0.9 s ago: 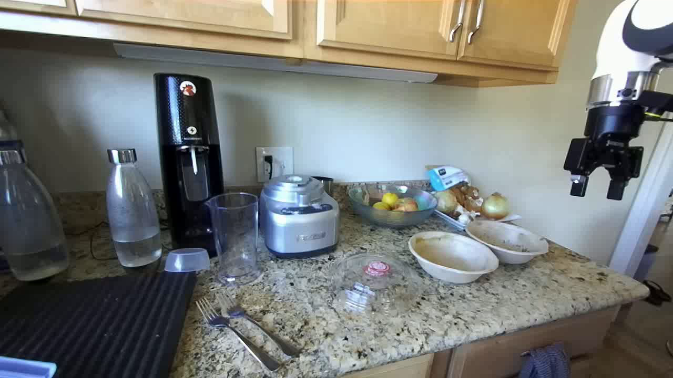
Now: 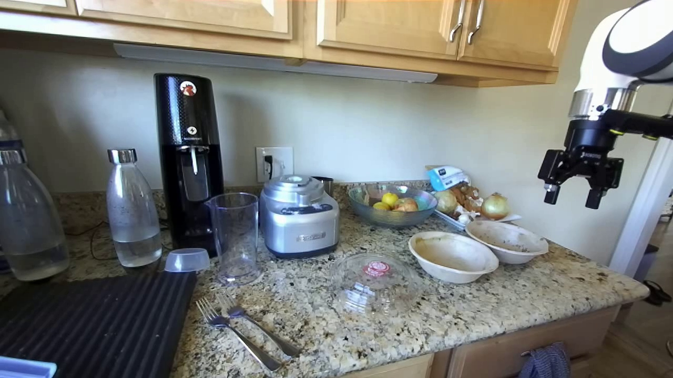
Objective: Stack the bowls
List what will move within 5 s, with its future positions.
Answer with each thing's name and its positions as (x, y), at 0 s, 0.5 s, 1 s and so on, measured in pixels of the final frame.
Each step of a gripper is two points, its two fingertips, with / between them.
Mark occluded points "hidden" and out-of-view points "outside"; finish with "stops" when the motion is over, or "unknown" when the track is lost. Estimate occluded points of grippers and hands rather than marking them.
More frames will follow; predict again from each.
white paper bowl: (453, 257) (453, 257) (453, 257) (453, 257) (453, 257) (453, 257) (452, 257) (449, 255) (439, 230) (452, 205) (470, 204)
gripper: (589, 207)/(551, 204) (550, 230)/(510, 224) (546, 232)/(506, 227) (537, 241)/(498, 235) (523, 260)/(485, 250) (518, 271)/(482, 259) (503, 272)/(485, 265) (486, 264)/(482, 262) (475, 238)/(472, 236) (488, 212)/(486, 210) (509, 215)/(506, 213)

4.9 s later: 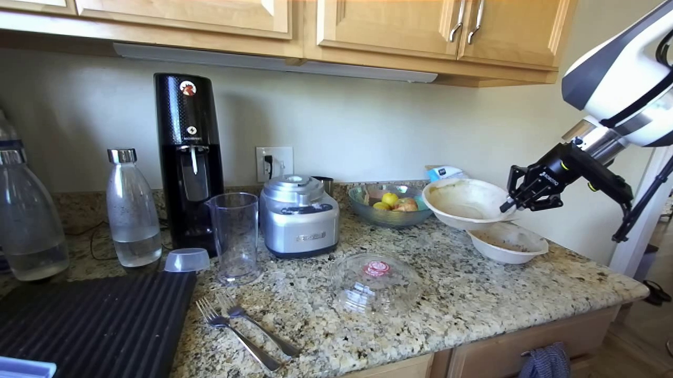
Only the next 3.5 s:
white paper bowl: (469, 204) (472, 204) (482, 202) (497, 204) (503, 216) (502, 229) (503, 231) (506, 233)
gripper: (506, 214)/(504, 212) (509, 215)/(507, 213) (516, 214)/(514, 213) (536, 216)/(534, 215) (537, 227)/(536, 226) (534, 241)/(533, 240) (540, 246)/(529, 238) (554, 233)/(528, 216)

